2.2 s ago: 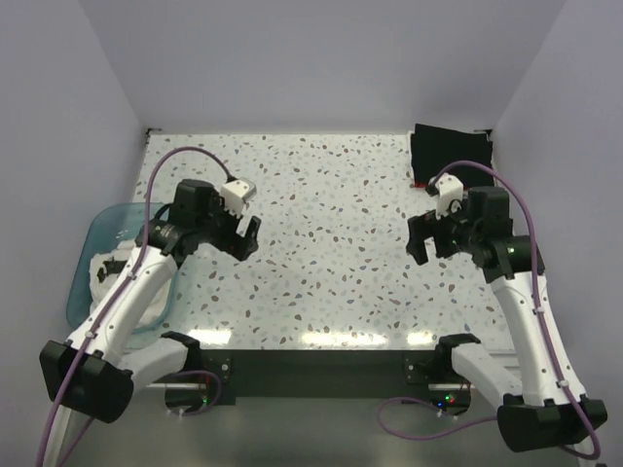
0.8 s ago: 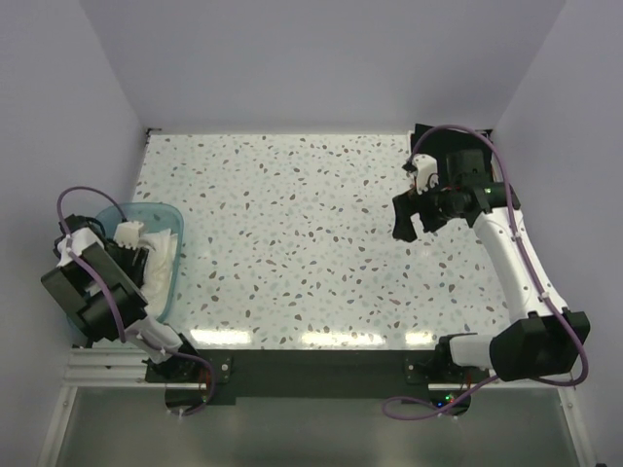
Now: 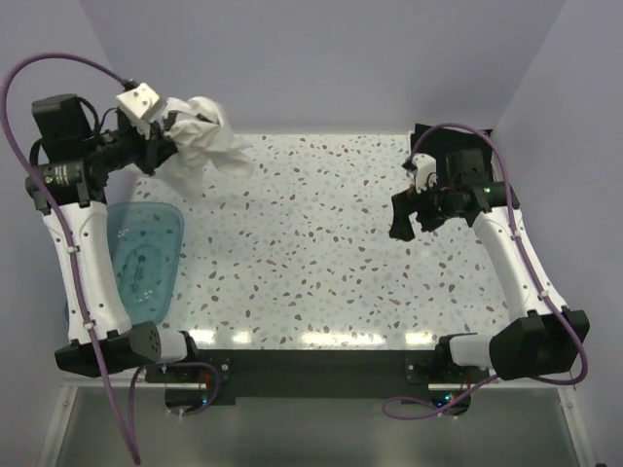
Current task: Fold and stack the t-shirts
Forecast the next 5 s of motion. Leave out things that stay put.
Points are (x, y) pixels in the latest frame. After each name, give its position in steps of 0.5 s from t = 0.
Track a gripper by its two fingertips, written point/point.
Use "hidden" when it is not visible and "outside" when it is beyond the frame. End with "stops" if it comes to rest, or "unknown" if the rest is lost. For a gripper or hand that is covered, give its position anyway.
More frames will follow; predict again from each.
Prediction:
white t-shirt: (200, 144) (273, 235) (313, 285) (313, 285) (314, 282) (308, 262) (307, 228) (303, 222) (293, 236) stops
robot's left gripper: (179, 140)/(181, 141) (195, 185)/(212, 193) (256, 256)/(262, 275) (270, 309)/(258, 339) (273, 332)/(270, 338) (260, 230)/(260, 230) (218, 148)/(218, 148) (204, 156)/(204, 156) (209, 177)/(209, 177) (209, 181)/(209, 181) (207, 184)/(207, 184)
robot's right gripper: (390, 234)/(416, 220) (395, 235)/(420, 218) (400, 292)/(411, 269) (409, 314)/(411, 286) (413, 305)/(413, 292) (422, 252)/(422, 251) (439, 180)/(439, 179) (423, 219)/(423, 219) (412, 249)/(418, 238) (386, 301)/(388, 289) (374, 301)/(375, 288)

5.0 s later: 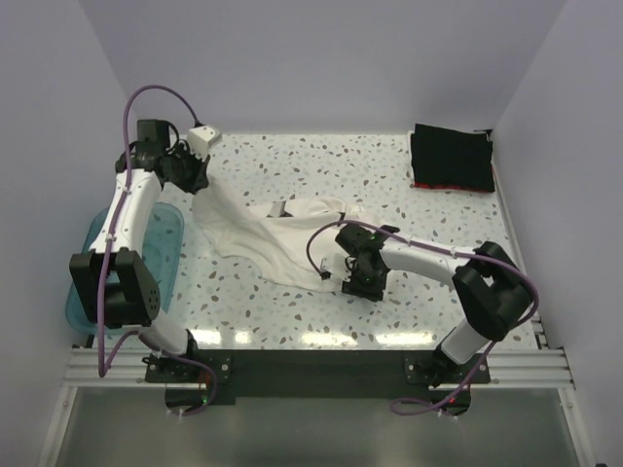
white t-shirt: (295, 238) (298, 226) (301, 211) (305, 206) (314, 235) (324, 264) (329, 273) (329, 274) (329, 269) (332, 276) (334, 283)
robot's left gripper: (207, 184)/(207, 184) (207, 187)/(207, 187) (203, 147)/(203, 147) (181, 95)/(181, 95) (69, 93)/(69, 93) (56, 128)/(56, 128) (216, 170)/(216, 170) (246, 172)/(246, 172) (244, 168)/(244, 168) (254, 178)/(254, 178) (259, 248)/(259, 248)
robot's right gripper: (373, 300)/(375, 288) (382, 295)/(382, 295) (410, 203)/(410, 203) (441, 128)/(441, 128) (551, 104)/(551, 104) (598, 96)/(599, 96) (427, 177)/(427, 176) (424, 185)/(424, 184) (418, 173)/(418, 173) (424, 181)/(424, 181) (438, 199)/(438, 198)

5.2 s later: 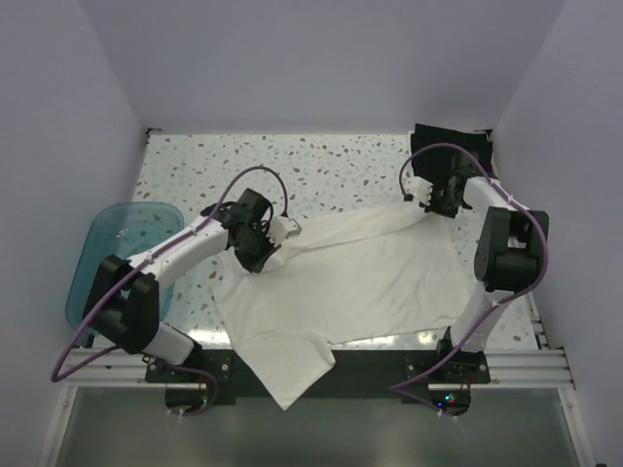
robot's left gripper: (259, 270)/(259, 270) (256, 267)/(256, 267) (256, 262)/(261, 273) (235, 225)/(241, 229) (232, 225)/(236, 227) (231, 213)/(238, 215) (235, 244)/(244, 245) (237, 247)/(245, 262) (263, 266)/(267, 287) (266, 278)/(266, 280) (274, 267)/(274, 267)
robot's right gripper: (435, 212)/(435, 212) (436, 218)/(436, 218) (441, 232)/(441, 216) (427, 206)/(430, 196) (418, 220)/(422, 211) (373, 202)/(378, 183) (292, 240)/(288, 218) (285, 254)/(283, 247) (289, 249)/(289, 249) (291, 245)/(291, 245) (293, 246)/(293, 246)

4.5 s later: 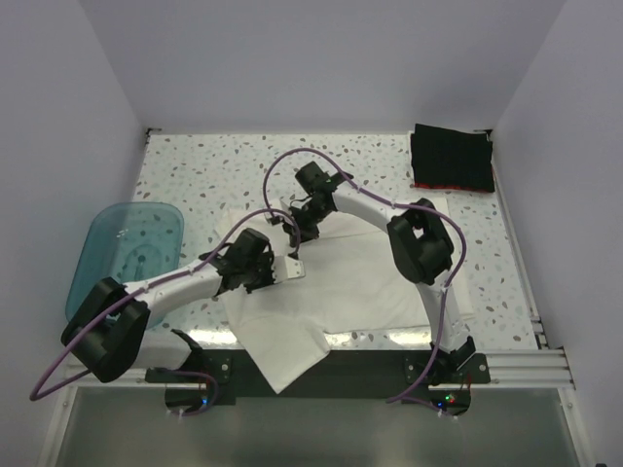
white t-shirt: (336, 277) (336, 277) (336, 277) (337, 278) (337, 278) (337, 278) (337, 278) (336, 276) (334, 271) (329, 265) (329, 265)
robot's left gripper: (266, 278)/(266, 279) (273, 269)/(273, 269) (274, 280)/(274, 280) (252, 248)/(256, 258) (240, 236)/(246, 241) (231, 236)/(239, 237) (240, 234)/(246, 233) (229, 224)/(229, 224) (223, 219)/(223, 219) (211, 192)/(224, 192) (231, 208)/(242, 215)
robot's right gripper: (292, 246)/(291, 245) (293, 246)/(293, 246) (298, 250)/(298, 250) (320, 252)/(319, 249) (355, 232)/(354, 219) (397, 212)/(401, 205) (416, 213)/(420, 207) (419, 215)/(422, 210) (420, 214)/(424, 206) (412, 198)/(420, 187) (416, 226)/(422, 217)

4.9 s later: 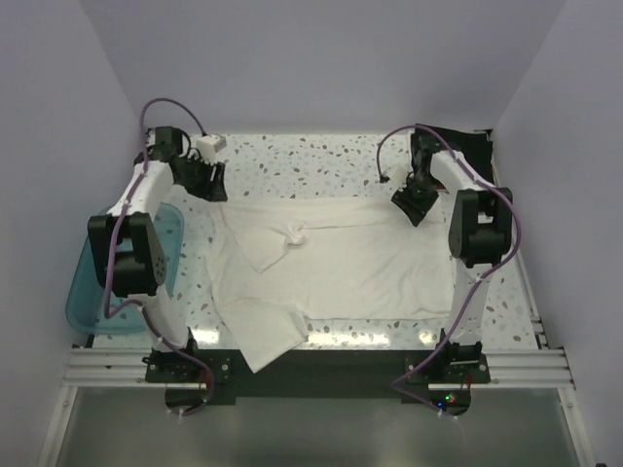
white t-shirt: (329, 265) (329, 265) (329, 265) (329, 265) (329, 265) (329, 265) (329, 265) (329, 265) (329, 265) (328, 251) (327, 245)
robot's left gripper: (216, 194)/(228, 200) (268, 234)/(277, 245) (294, 233)/(302, 249) (294, 236)/(296, 239) (291, 229)/(291, 229) (284, 223)/(284, 223) (278, 233)/(278, 233) (270, 236)/(275, 243) (245, 232)/(251, 237) (241, 212)/(247, 216) (230, 211)/(241, 230)
robot's right gripper: (415, 225)/(422, 215) (419, 227)/(425, 217) (424, 225)/(429, 215) (430, 223)/(434, 213) (435, 221)/(438, 214) (438, 216)/(438, 216) (440, 221)/(440, 220) (436, 224)/(440, 212) (426, 226)/(429, 221) (423, 211)/(429, 203) (436, 235)/(445, 218)

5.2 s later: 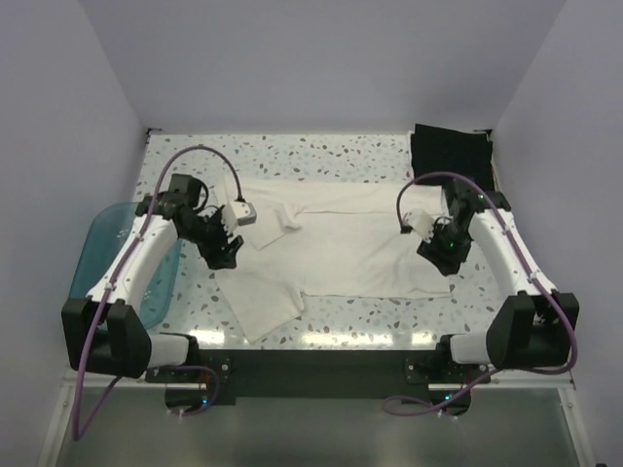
white t-shirt: (327, 245) (327, 245) (327, 245) (327, 245) (327, 245) (327, 247) (327, 248) (329, 241) (329, 234) stops
robot's left gripper: (229, 246)/(236, 265) (231, 298)/(232, 321) (235, 294)/(235, 317) (236, 297)/(236, 319) (244, 296)/(244, 317) (243, 305)/(243, 305) (237, 304)/(237, 304) (236, 262)/(236, 262) (248, 232)/(248, 232) (246, 219)/(246, 219) (245, 224)/(245, 224)
robot's right gripper: (443, 273)/(448, 261) (443, 304)/(448, 290) (436, 304)/(439, 292) (441, 290)/(441, 290) (440, 288)/(440, 288) (438, 287)/(438, 286) (446, 291)/(446, 291) (443, 265)/(443, 265) (442, 250)/(442, 250) (443, 242)/(443, 242) (443, 242)/(443, 242)

